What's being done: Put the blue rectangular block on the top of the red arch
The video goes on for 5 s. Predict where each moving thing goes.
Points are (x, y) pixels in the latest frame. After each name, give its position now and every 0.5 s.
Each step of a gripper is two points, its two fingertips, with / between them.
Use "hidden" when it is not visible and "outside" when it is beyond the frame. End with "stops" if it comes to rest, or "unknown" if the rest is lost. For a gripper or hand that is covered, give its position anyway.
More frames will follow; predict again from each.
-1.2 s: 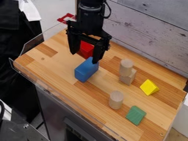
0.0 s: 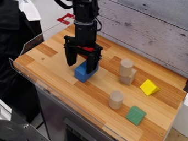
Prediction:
blue rectangular block: (86, 69) (86, 69) (85, 68) (89, 54) (90, 35) (83, 35) (82, 38) (82, 41) stops
black robot gripper: (72, 65)/(90, 73) (74, 68)/(89, 76) (74, 70)/(88, 76) (79, 56)/(92, 63) (79, 37)/(92, 44) (72, 37)/(85, 43) (71, 40)/(83, 46) (71, 43)/(83, 48) (71, 44)/(83, 49) (68, 43)/(84, 48) (67, 39)/(86, 46)

